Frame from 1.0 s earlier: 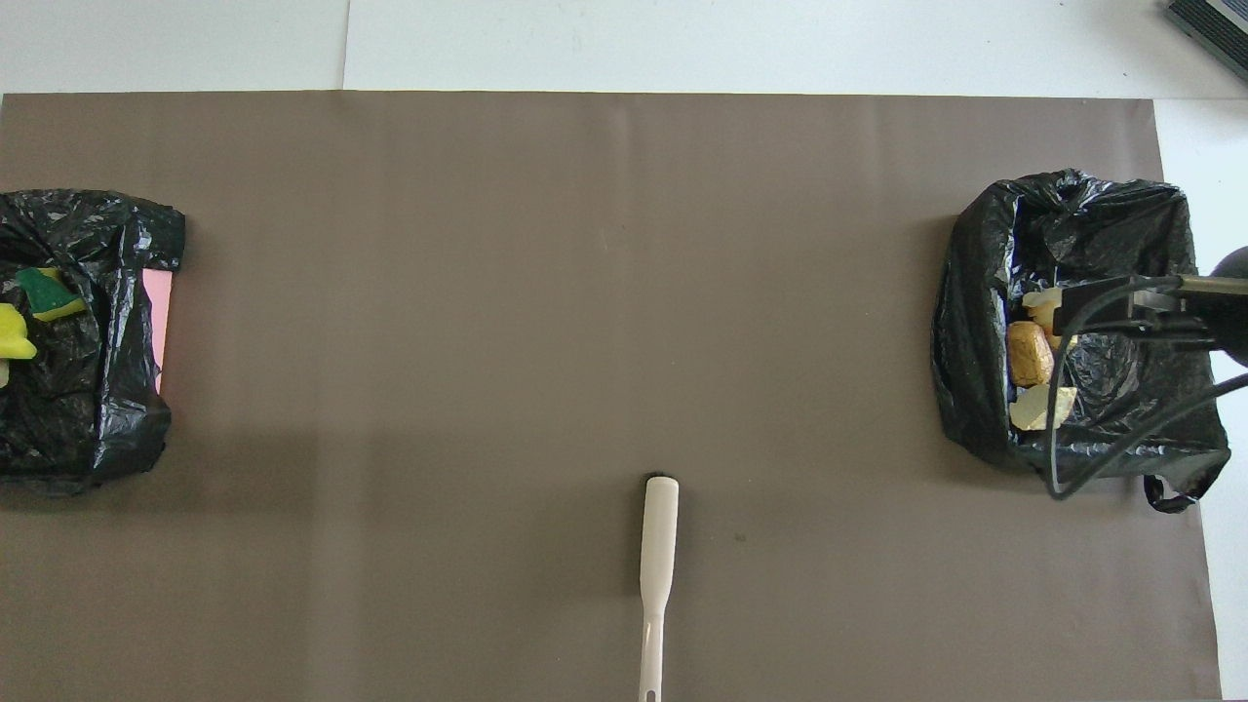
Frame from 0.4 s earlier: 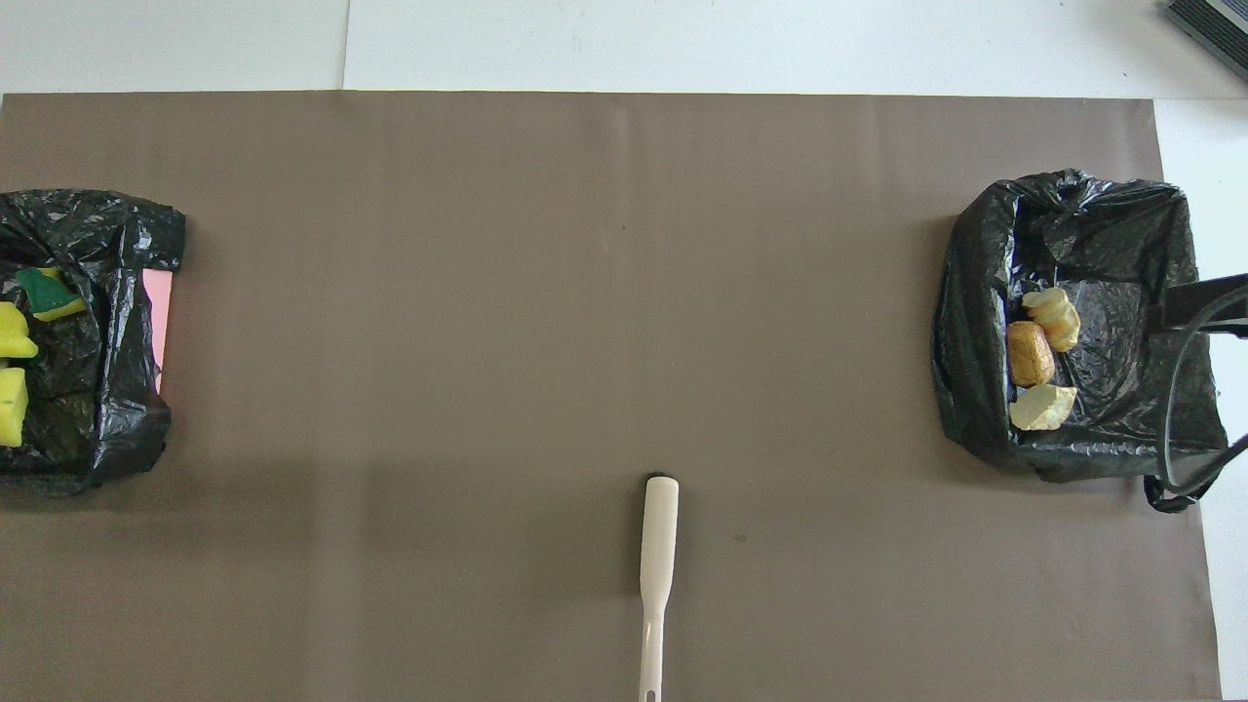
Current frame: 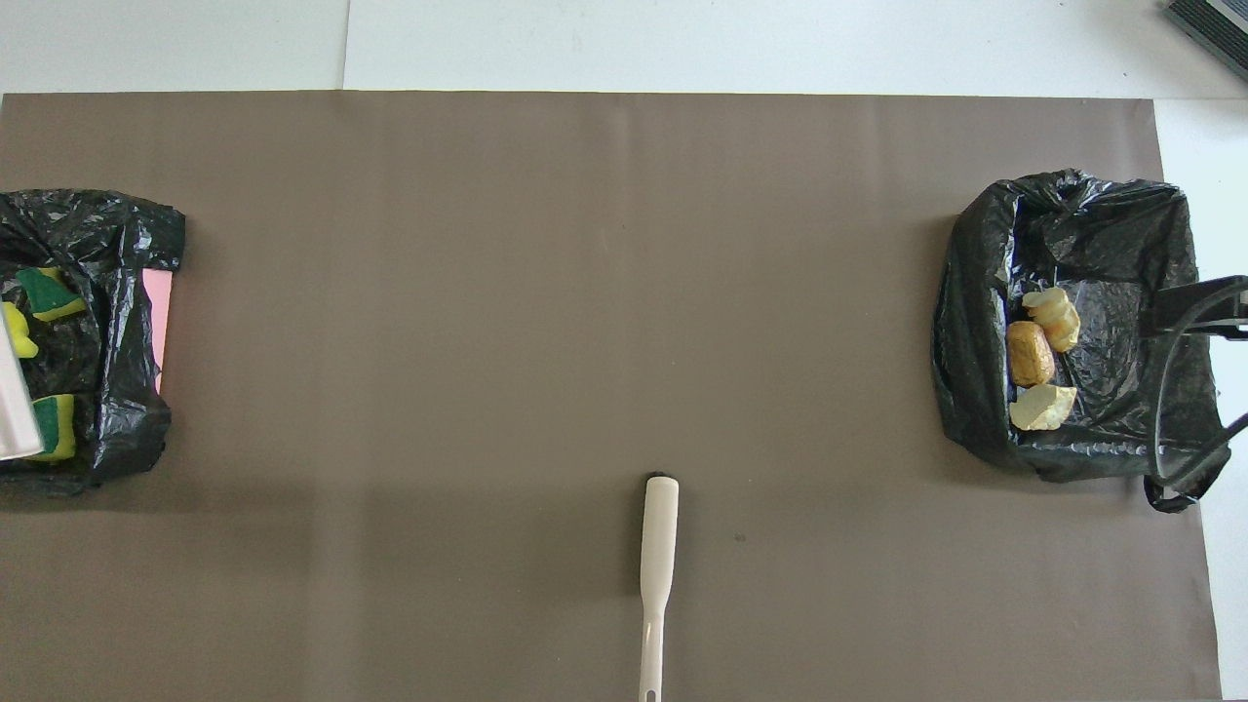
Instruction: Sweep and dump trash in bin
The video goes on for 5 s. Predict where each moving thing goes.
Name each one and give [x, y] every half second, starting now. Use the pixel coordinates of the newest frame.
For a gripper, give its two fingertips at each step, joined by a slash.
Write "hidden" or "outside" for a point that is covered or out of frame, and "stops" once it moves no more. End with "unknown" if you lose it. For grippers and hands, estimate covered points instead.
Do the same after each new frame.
pale pink dustpan: [4, 396] [219, 287] [444, 261] [609, 242] [634, 240] [662, 248] stops
left gripper: outside [39, 363]/[59, 392] [333, 341]/[357, 360] [564, 330]/[591, 340] [603, 332]/[630, 339] [634, 340]/[658, 344] [539, 297]/[575, 304] [373, 262]/[417, 274] [130, 272]/[171, 289] outside outside

